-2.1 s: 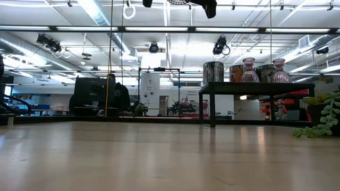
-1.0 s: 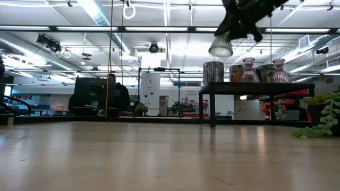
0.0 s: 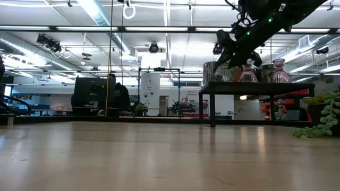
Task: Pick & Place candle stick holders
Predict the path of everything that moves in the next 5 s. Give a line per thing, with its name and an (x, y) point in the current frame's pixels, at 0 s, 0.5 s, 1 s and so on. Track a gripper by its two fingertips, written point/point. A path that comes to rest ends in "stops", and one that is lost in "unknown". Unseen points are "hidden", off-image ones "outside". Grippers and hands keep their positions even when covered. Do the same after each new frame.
clear ribbed glass candlestick holder: (224, 71) (223, 73) (226, 68) (227, 64) (225, 71) stops
robot's left gripper: outside outside outside outside outside outside outside outside (119, 17)/(118, 4) (93, 80)/(91, 74) (93, 50)/(89, 39)
robot's right gripper: (218, 64)/(222, 66) (214, 68)/(220, 71) (214, 63)/(221, 67) (217, 55)/(224, 58) (217, 52)/(224, 55) outside outside outside outside (287, 47)/(282, 53) (291, 9)/(285, 17)

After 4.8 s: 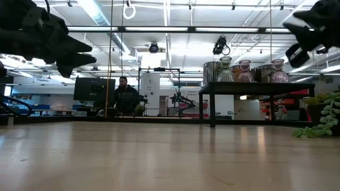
robot's left gripper: (96, 61)/(93, 51) (93, 42)/(88, 29) (93, 42)/(88, 30) (93, 42)/(88, 30) (93, 42)/(88, 30) (90, 49)/(82, 43) (90, 45)/(81, 40) stops
robot's right gripper: (292, 18)/(285, 26) (289, 12)/(283, 20) (272, 36)/(269, 39) (273, 42)/(270, 44) stops

